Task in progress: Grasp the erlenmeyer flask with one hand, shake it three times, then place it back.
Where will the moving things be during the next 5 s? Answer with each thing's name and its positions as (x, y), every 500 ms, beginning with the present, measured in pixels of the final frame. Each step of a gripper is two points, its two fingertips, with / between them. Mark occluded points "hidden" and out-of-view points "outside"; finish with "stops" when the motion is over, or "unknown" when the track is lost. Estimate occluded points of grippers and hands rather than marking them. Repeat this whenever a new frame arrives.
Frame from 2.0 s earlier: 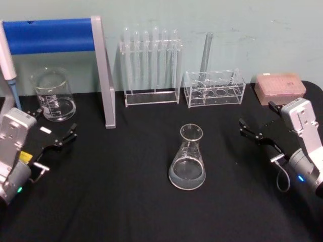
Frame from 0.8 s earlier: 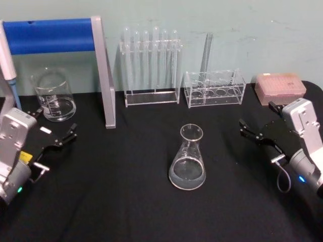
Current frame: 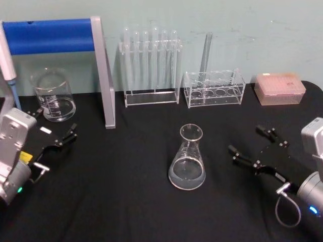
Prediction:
glass erlenmeyer flask: (188, 159) (188, 159) (188, 159) (188, 159) (188, 159) (188, 159) (188, 159) (191, 154) (196, 137) (199, 128) (197, 130)
robot's right gripper: (232, 148)/(258, 128) (208, 166)/(231, 143) (191, 159)/(214, 137) (178, 147)/(202, 128) (174, 142)/(198, 124) (174, 142)/(198, 124) (178, 138)/(193, 127) (181, 135)/(192, 126) (188, 111)/(200, 103) (191, 105)/(203, 96) (190, 105)/(203, 97)

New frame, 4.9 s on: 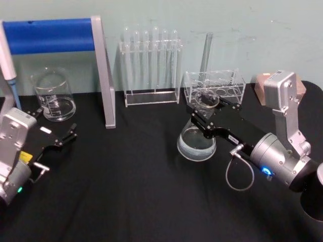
glass erlenmeyer flask: (200, 128) (184, 139) (168, 154) (165, 155) (181, 140) (202, 123) (224, 105) (193, 123) (171, 143) (176, 139) (197, 122)
robot's right gripper: (191, 105)/(203, 96) (177, 115)/(189, 105) (153, 134)/(165, 122) (147, 140)/(158, 127) (178, 106)/(191, 96) (214, 83)/(227, 77) (218, 82)/(231, 76) (183, 100)/(196, 92) (159, 121)/(171, 110) (157, 125)/(169, 114) (189, 97)/(201, 89)

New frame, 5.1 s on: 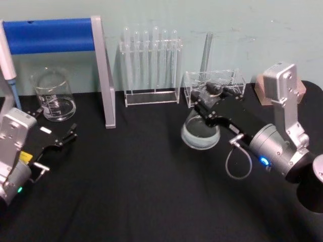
glass erlenmeyer flask: (203, 117) (223, 105) (220, 106) (197, 123) (180, 137) (178, 139) (192, 126) (219, 107) (222, 107) (203, 120) (197, 127)
robot's right gripper: (195, 93)/(208, 86) (219, 80)/(232, 74) (218, 81)/(231, 75) (184, 101)/(197, 93) (162, 122)/(174, 112) (159, 126)/(171, 115) (186, 100)/(198, 92) (214, 83)/(228, 76) (216, 82)/(230, 76) (193, 97)/(206, 89) (187, 102)/(199, 94)

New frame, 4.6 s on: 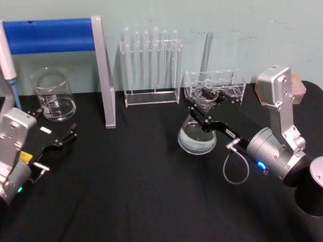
glass erlenmeyer flask: (199, 123) (197, 129) (194, 135) (192, 142) (190, 149) (189, 154) stops
robot's right gripper: (190, 99)/(203, 91) (186, 103)/(199, 95) (184, 115)/(196, 107) (180, 125)/(192, 117) (179, 130)/(191, 122) (178, 134)/(190, 125) (178, 136)/(190, 127) (176, 138)/(192, 126) (172, 142)/(197, 123) (176, 144)/(200, 125) (195, 161)/(219, 141)

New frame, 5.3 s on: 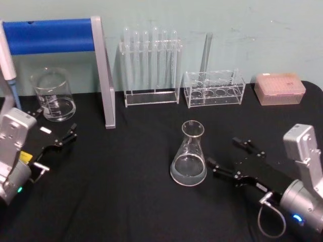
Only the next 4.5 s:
robot's right gripper: (213, 159)/(237, 139) (232, 126)/(260, 112) (230, 112)/(260, 99) stops

